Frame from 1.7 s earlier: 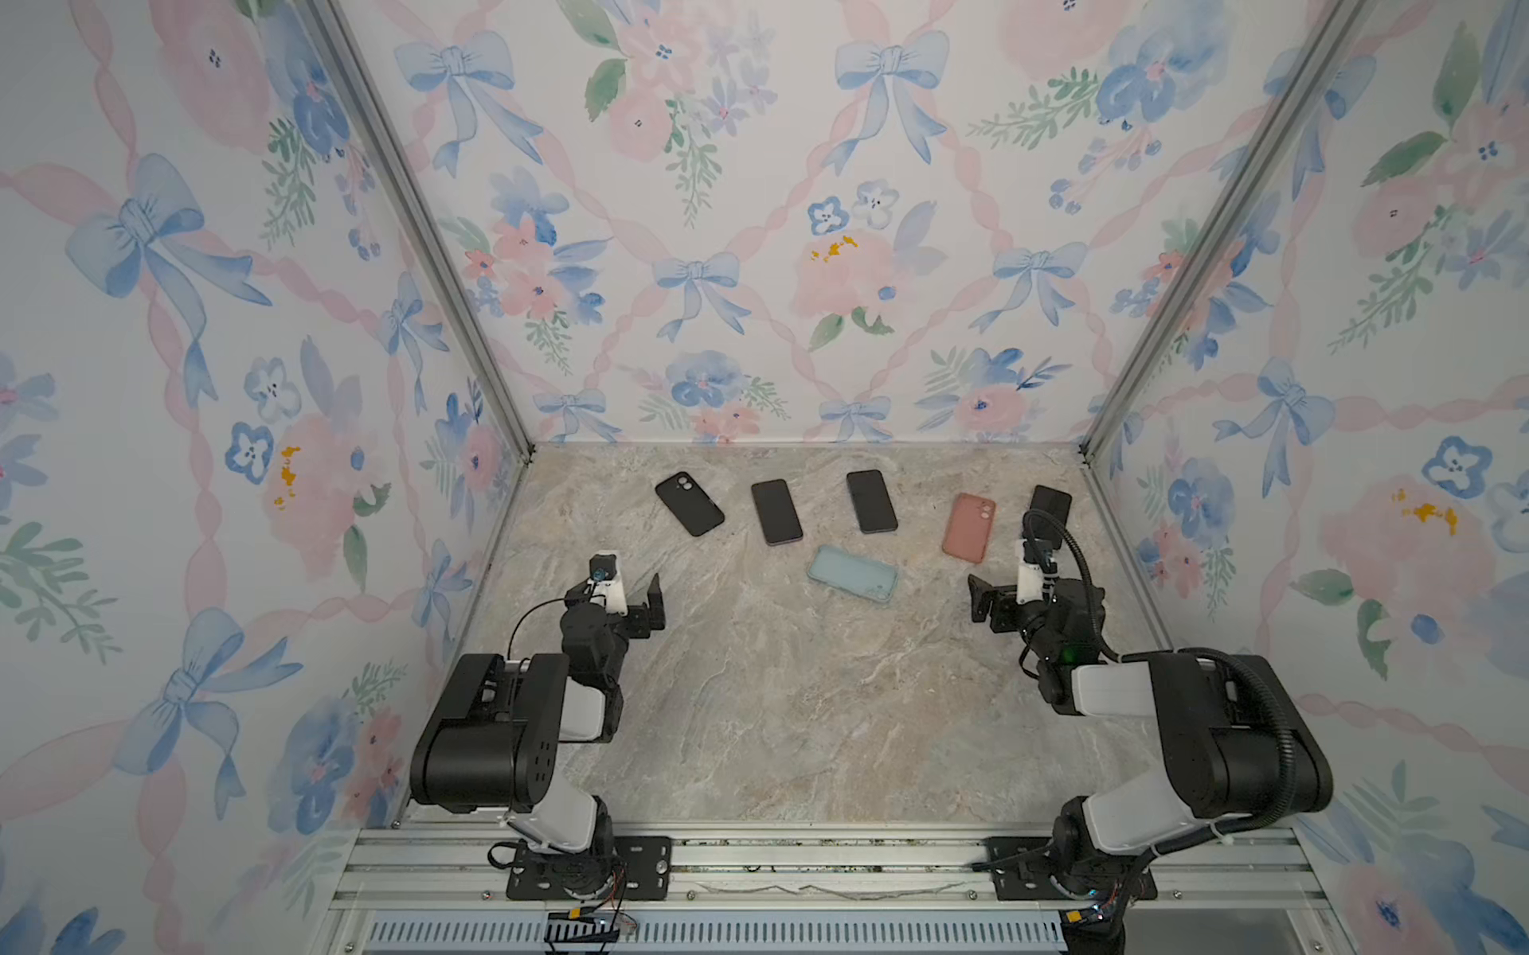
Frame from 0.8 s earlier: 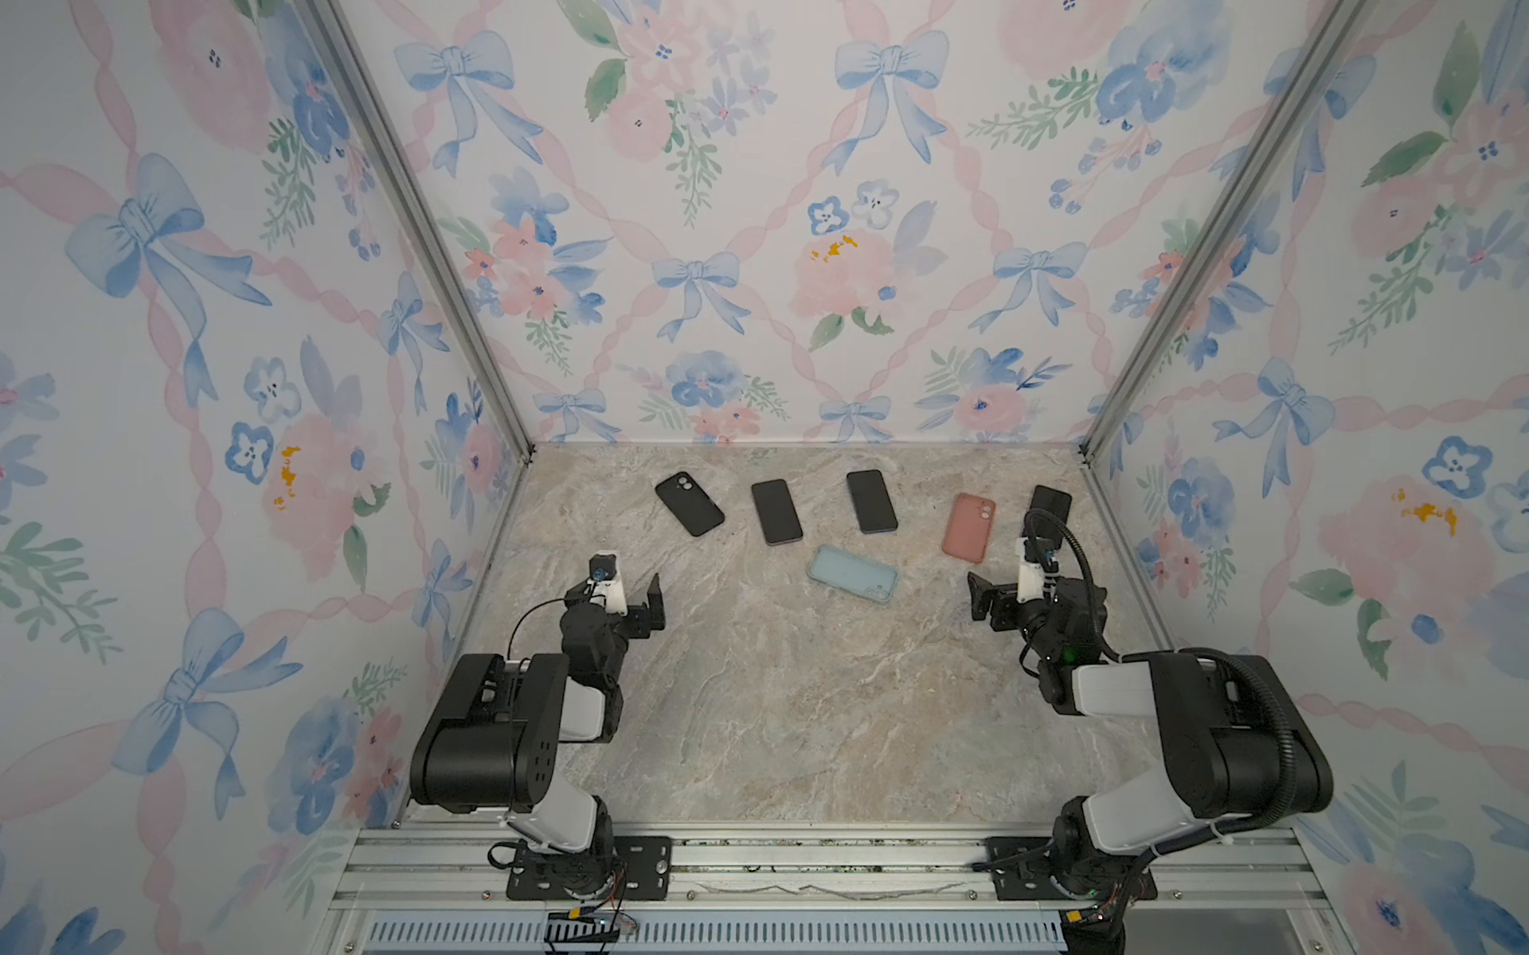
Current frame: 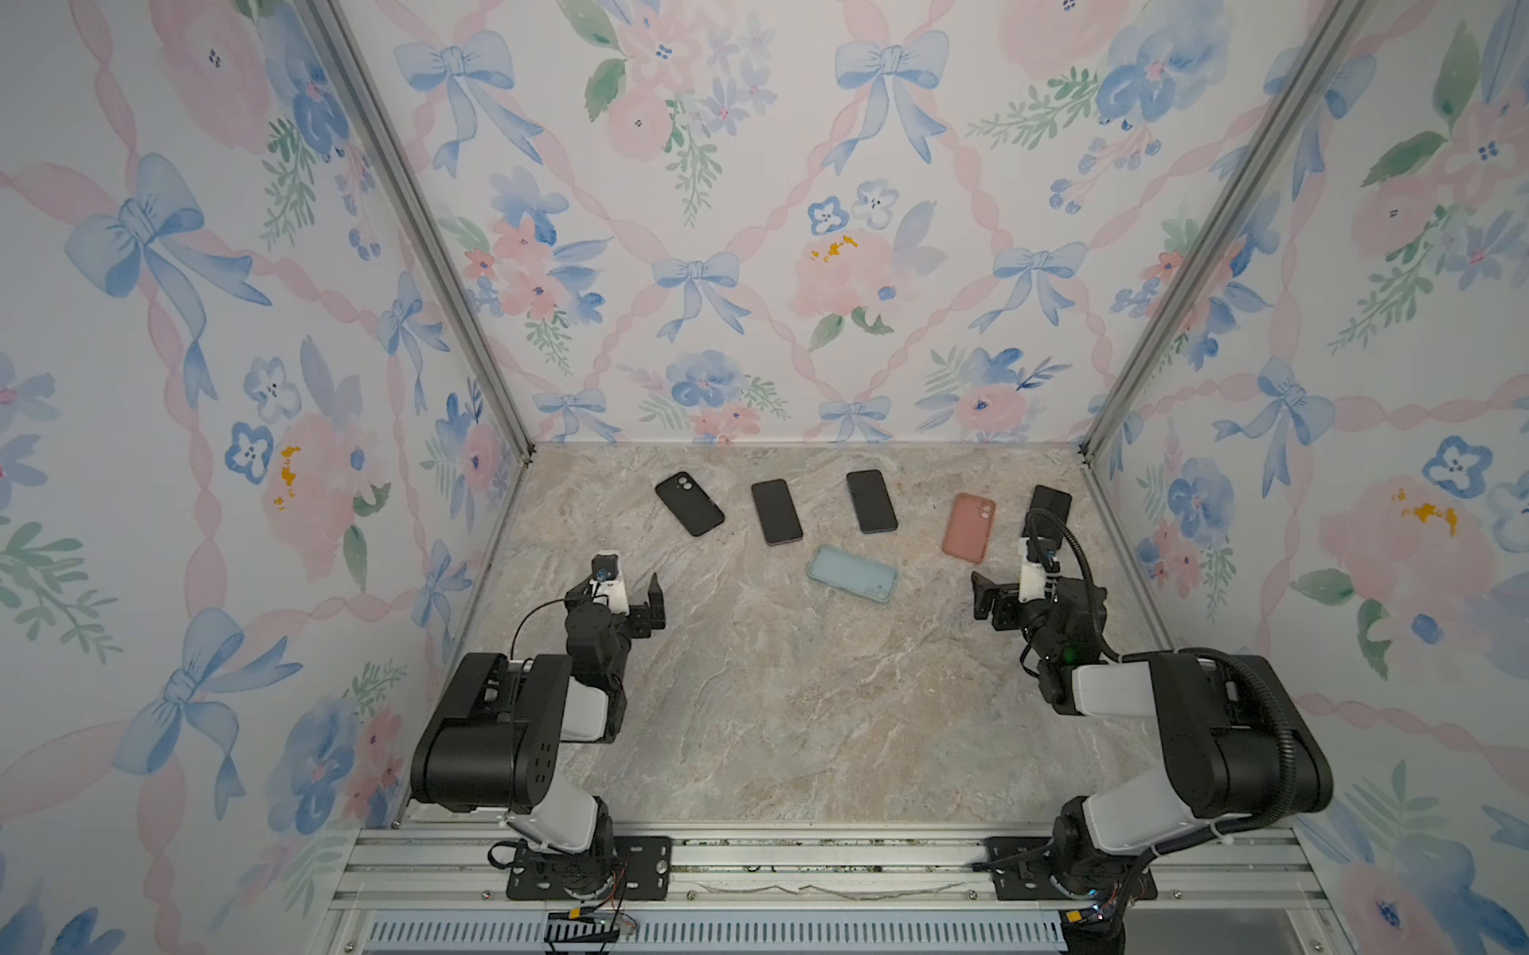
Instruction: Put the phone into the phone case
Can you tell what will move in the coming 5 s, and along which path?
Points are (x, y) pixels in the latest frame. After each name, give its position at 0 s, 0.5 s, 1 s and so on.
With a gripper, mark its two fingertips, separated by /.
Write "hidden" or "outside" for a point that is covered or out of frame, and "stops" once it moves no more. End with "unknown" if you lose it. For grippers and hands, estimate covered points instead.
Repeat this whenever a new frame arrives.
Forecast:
light blue phone case: (853, 573) (853, 573) (853, 573) (853, 573) (853, 573) (853, 573) (852, 574) (851, 575) (846, 577) (835, 614) (827, 659)
robot's left gripper: (598, 576)/(656, 578) (598, 576)/(656, 578) (601, 574)/(659, 577) (621, 518)/(681, 523) (688, 534)/(740, 526) (718, 549)/(768, 536) (742, 564)/(789, 552) (750, 569)/(796, 557) (748, 582)/(794, 570) (738, 610)/(784, 594) (733, 625)/(779, 608)
robot's right gripper: (973, 575)/(1026, 572) (975, 576)/(1028, 573) (973, 574)/(1027, 572) (949, 530)/(1008, 525) (885, 561)/(936, 549) (861, 556)/(909, 543) (857, 561)/(888, 550) (859, 560)/(875, 555) (856, 567)/(864, 564) (856, 597)/(856, 596) (854, 658)/(855, 658)

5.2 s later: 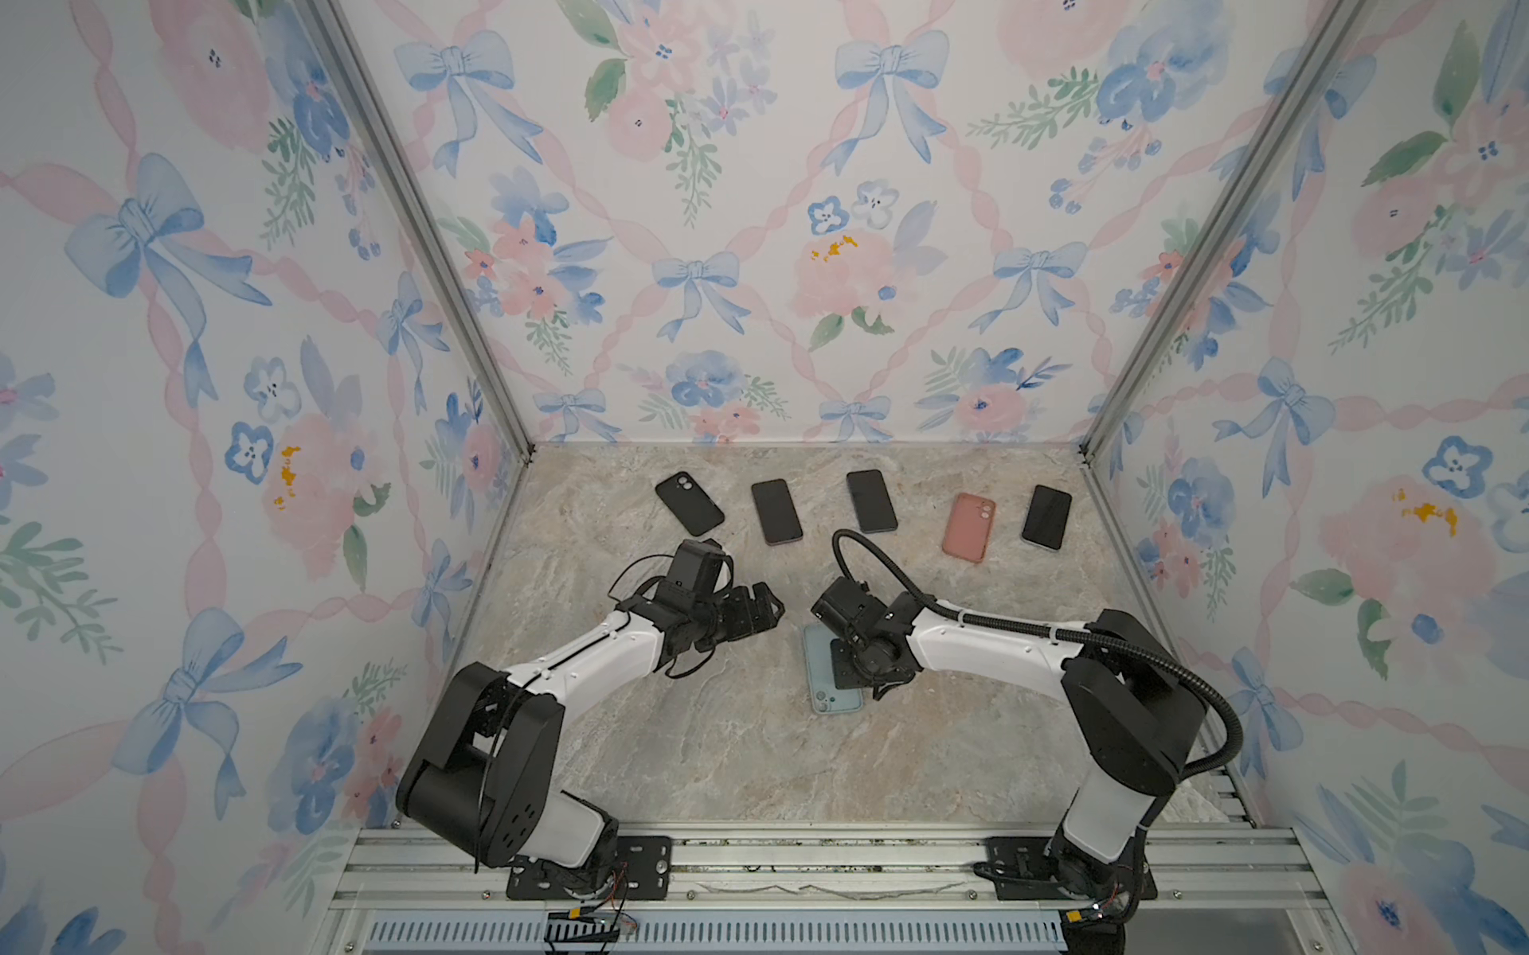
black phone: (872, 499) (872, 499) (872, 499) (872, 499) (872, 499) (872, 499) (879, 522) (889, 565) (891, 599) stops
robot's left gripper: (736, 626)/(782, 609) (739, 628)/(786, 613) (769, 586)/(814, 572) (792, 556)/(837, 542) (793, 552)/(836, 537) (790, 553)/(833, 538) (783, 555)/(824, 538) (809, 575)/(848, 558) (833, 585)/(864, 567) (852, 582)/(871, 567) (861, 580)/(872, 569)
robot's right gripper: (855, 671)/(856, 671) (846, 677)/(858, 676) (858, 596)/(884, 593) (869, 539)/(907, 534) (853, 519)/(900, 511) (860, 521)/(897, 515) (865, 532)/(898, 527) (880, 589)/(915, 585) (878, 625)/(914, 621) stops

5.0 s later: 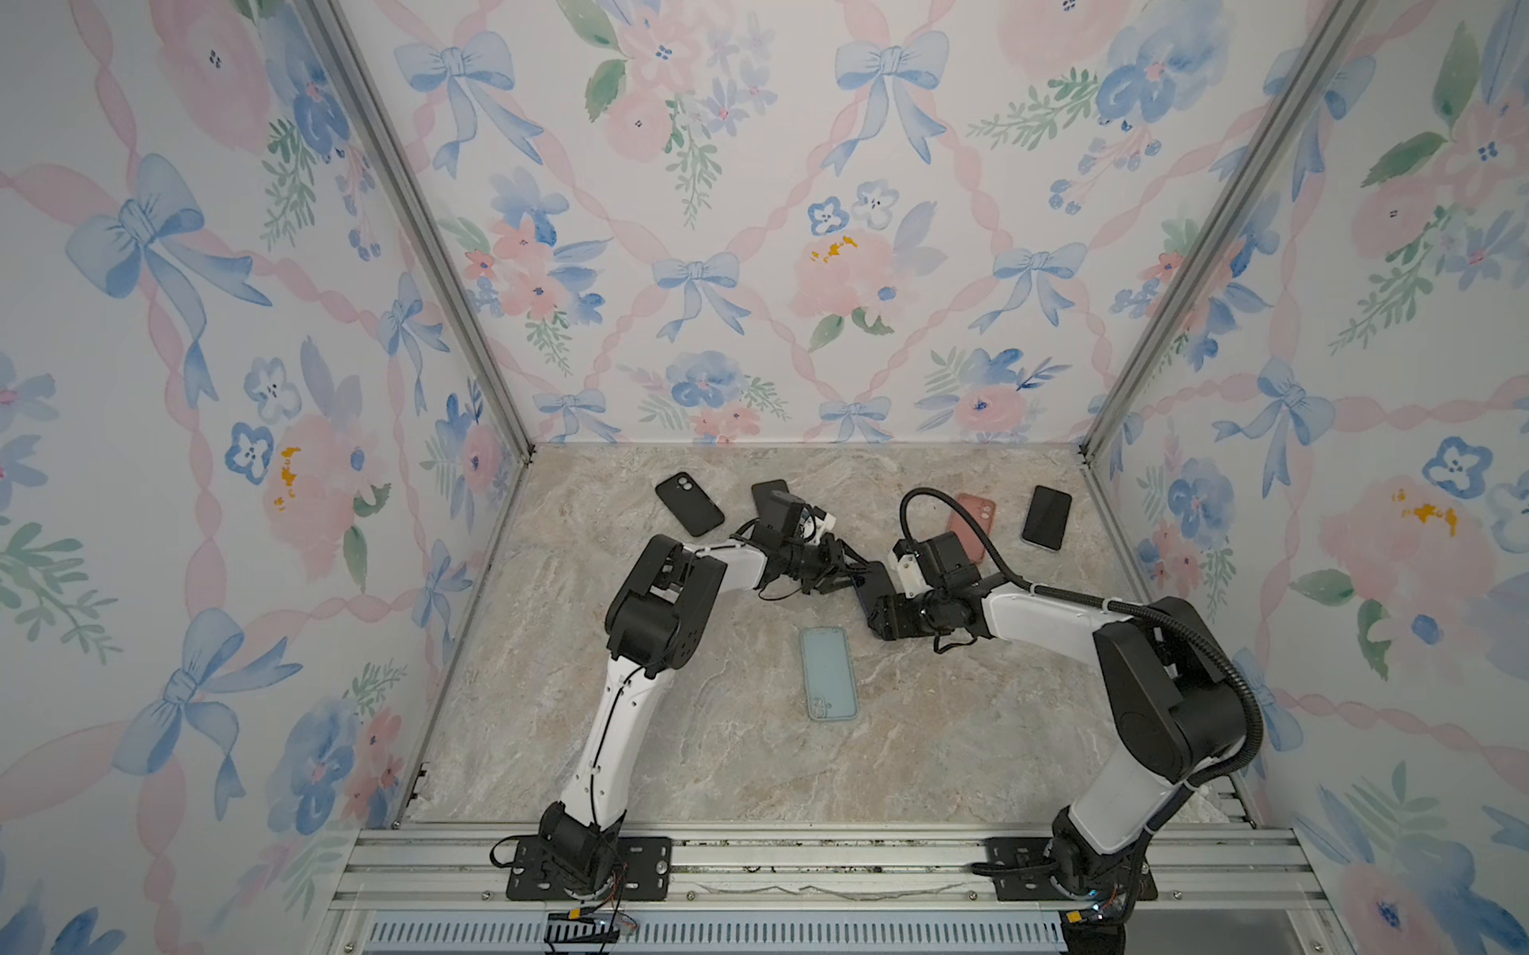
black phone: (884, 599) (881, 600) (878, 601) (878, 593) (885, 582) (890, 575) (893, 574) (896, 576) (898, 578) (911, 614) (921, 630)
robot's left gripper: (861, 580)/(872, 569) (864, 578)/(868, 574) (865, 577)/(867, 576) (861, 573)/(863, 571) (867, 564)/(868, 562) (872, 549)/(872, 547) (871, 551)/(871, 548) (864, 558)/(867, 549) (820, 556)/(835, 547) (808, 593)/(835, 598) (791, 640)/(826, 644)
robot's right gripper: (870, 623)/(904, 619) (869, 622)/(902, 619) (868, 612)/(911, 610) (908, 591)/(931, 621) (929, 604)/(931, 635) (912, 592)/(909, 610) (911, 588)/(909, 596) (909, 593)/(908, 596) (924, 594)/(925, 597) (939, 627)/(941, 629) (940, 643)/(941, 645)

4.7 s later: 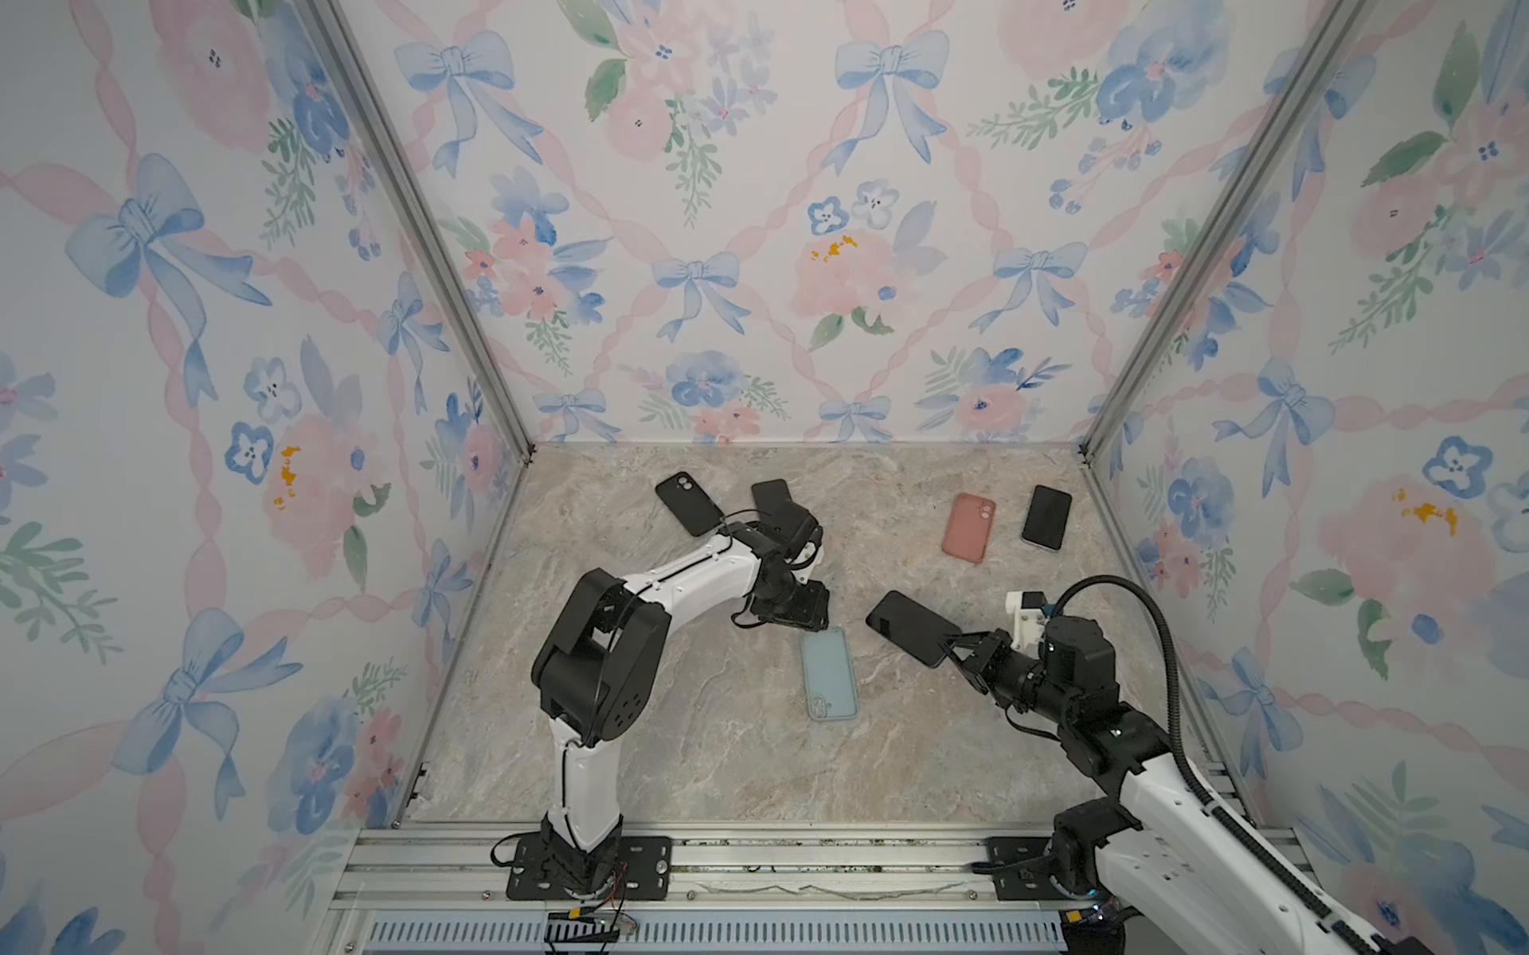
light blue phone case: (829, 673) (835, 670) (845, 677) (857, 695) stops
black phone: (915, 628) (925, 631) (942, 635) (959, 635) (953, 637) (937, 645) (911, 658) (884, 678) stops
robot's left gripper: (798, 619)/(828, 624) (802, 636)/(837, 638) (834, 627)/(866, 630) (872, 664)/(907, 678) (829, 748)/(868, 763) (813, 718)/(848, 722) (807, 683)/(840, 682) (805, 663)/(834, 656) (808, 673)/(836, 664) stops
robot's right gripper: (940, 638)/(942, 640) (947, 641)/(949, 643) (960, 645)/(962, 647) (986, 641)/(989, 643) (983, 639)/(985, 640) (964, 649)/(967, 650) (940, 657)/(942, 658) (918, 676)/(919, 678) stops

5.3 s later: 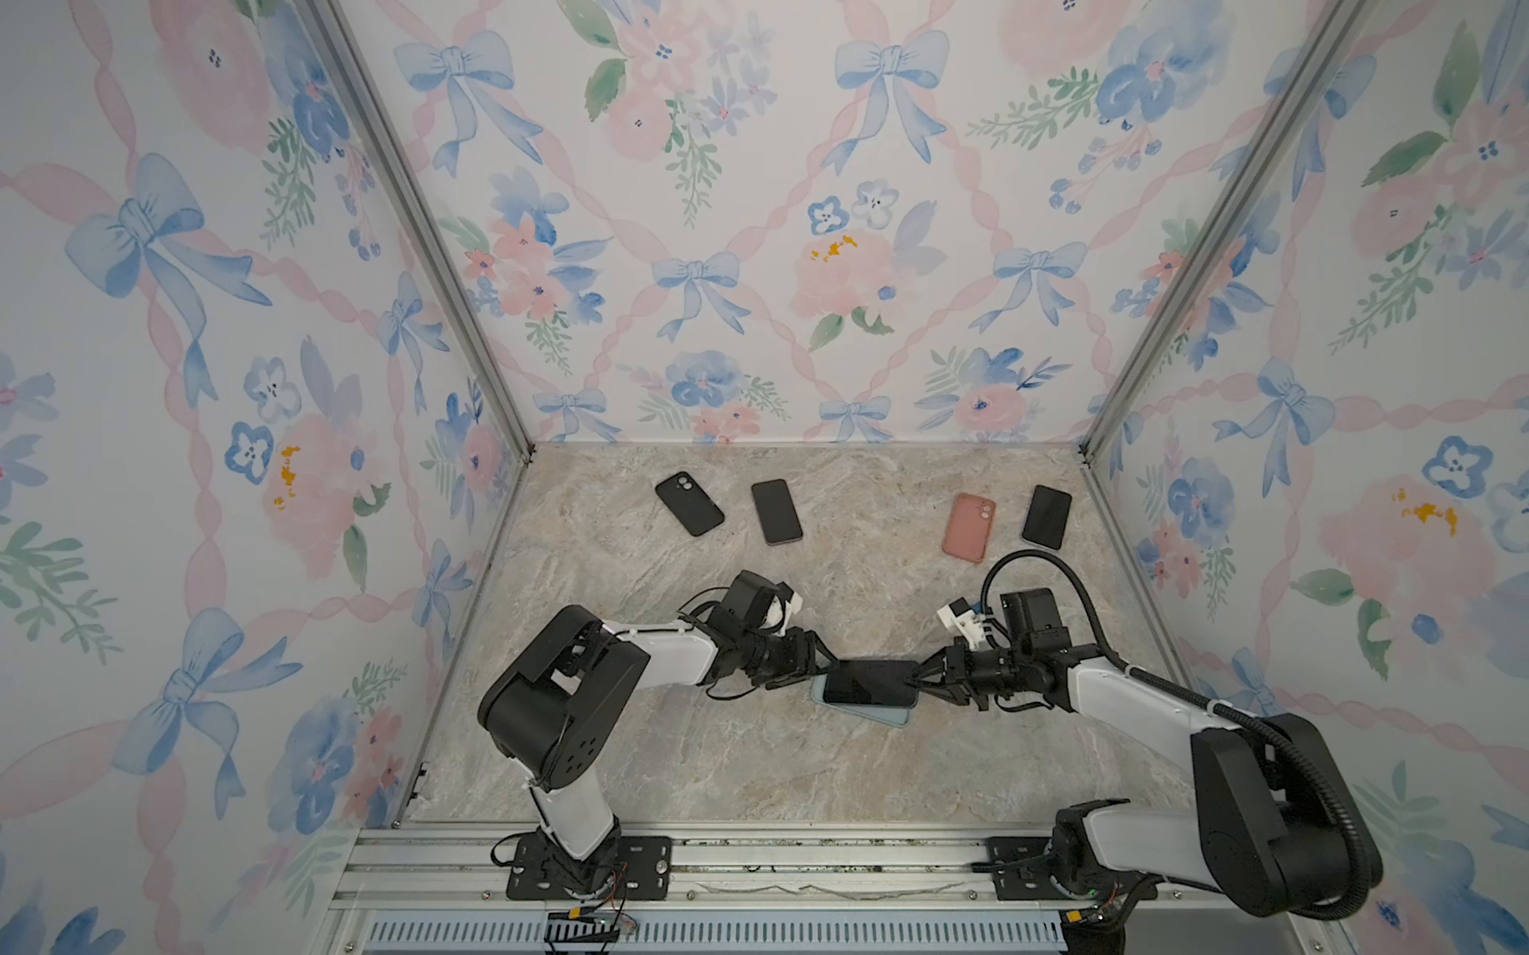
robot's left gripper: (811, 676)/(838, 667) (817, 681)/(844, 674) (815, 679)/(842, 673) (803, 676)/(832, 669) (801, 683)/(830, 677) (804, 693)/(832, 687) (799, 695)/(826, 690) (794, 703)/(812, 701) (801, 699)/(819, 697) stops
robot's right gripper: (905, 679)/(906, 681) (896, 676)/(898, 678) (892, 677)/(893, 679) (879, 676)/(880, 678) (878, 687)/(884, 693) (877, 690)/(891, 699) (884, 683)/(908, 690) (898, 708)/(923, 707) (901, 716)/(914, 715) (895, 716)/(903, 716) (897, 718)/(901, 718)

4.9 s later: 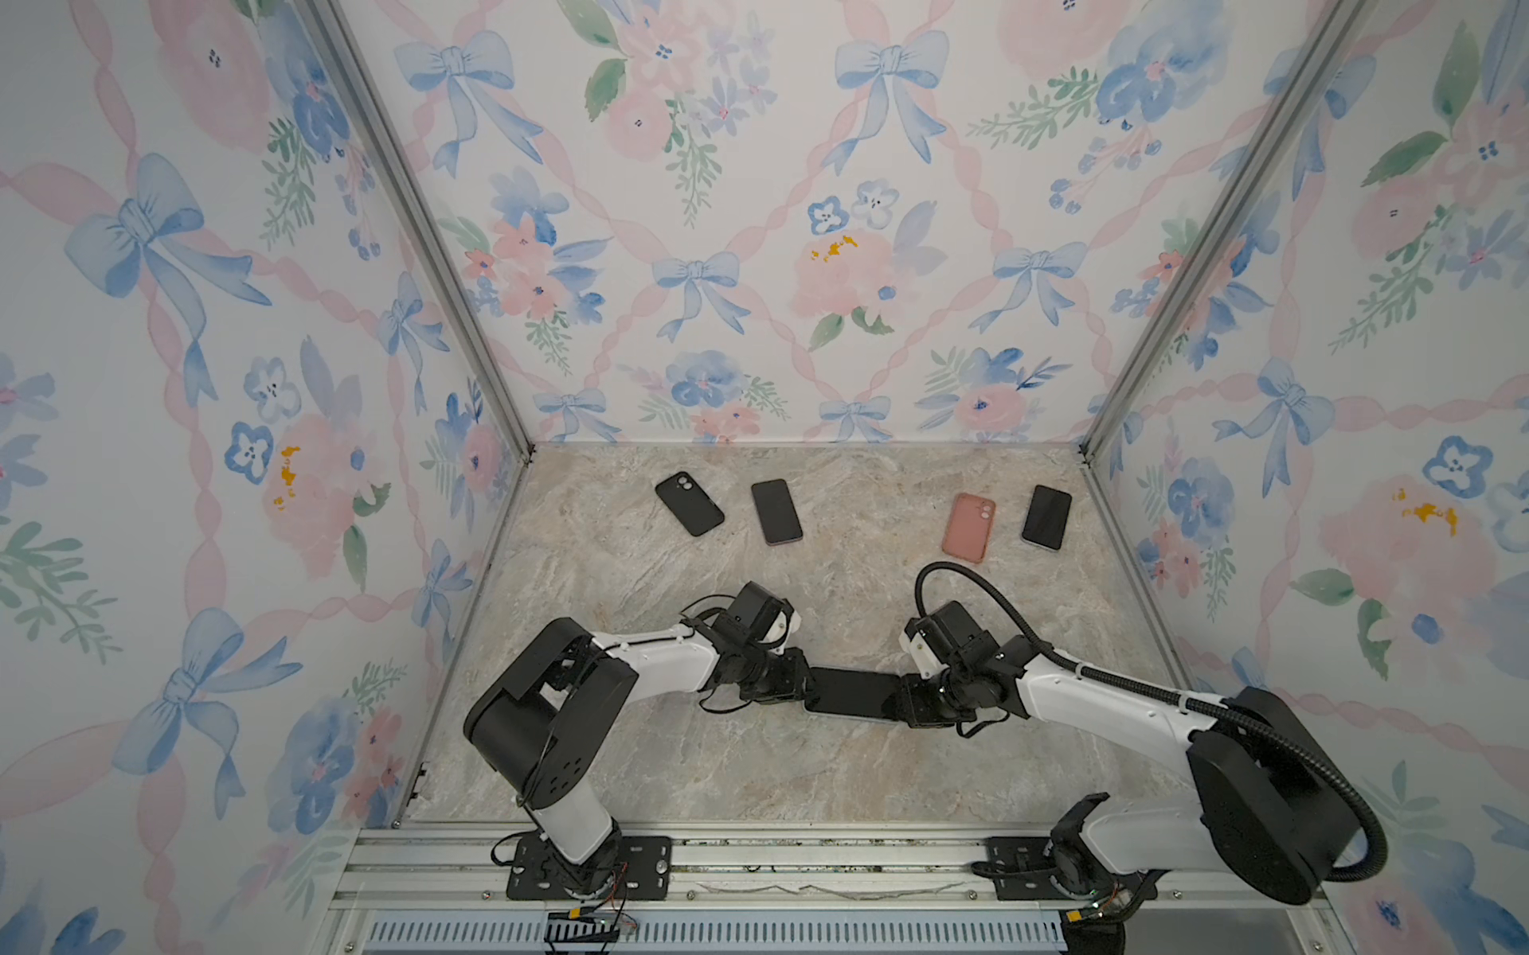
light blue phone case: (855, 695) (855, 695) (855, 695) (853, 695) (852, 690) (852, 679) (858, 666) (866, 656) stops
black phone: (855, 692) (855, 692) (855, 692) (853, 692) (852, 689) (852, 679) (858, 666) (866, 656) stops
robot's left gripper: (805, 695)/(820, 694) (805, 695)/(821, 693) (797, 699)/(826, 696) (799, 722)/(829, 718) (813, 718)/(837, 715) (819, 695)/(838, 692) (826, 679)/(845, 676) (838, 640)/(858, 638) (843, 632)/(864, 630) (831, 679)/(850, 675) (838, 687)/(855, 681)
robot's right gripper: (896, 717)/(901, 717) (898, 718)/(902, 718) (893, 705)/(906, 704) (880, 676)/(905, 674) (871, 675)/(897, 672) (868, 682)/(888, 678) (869, 693)/(891, 688) (881, 683)/(908, 681) (877, 691)/(899, 690) (893, 684)/(904, 686) (891, 678)/(900, 679)

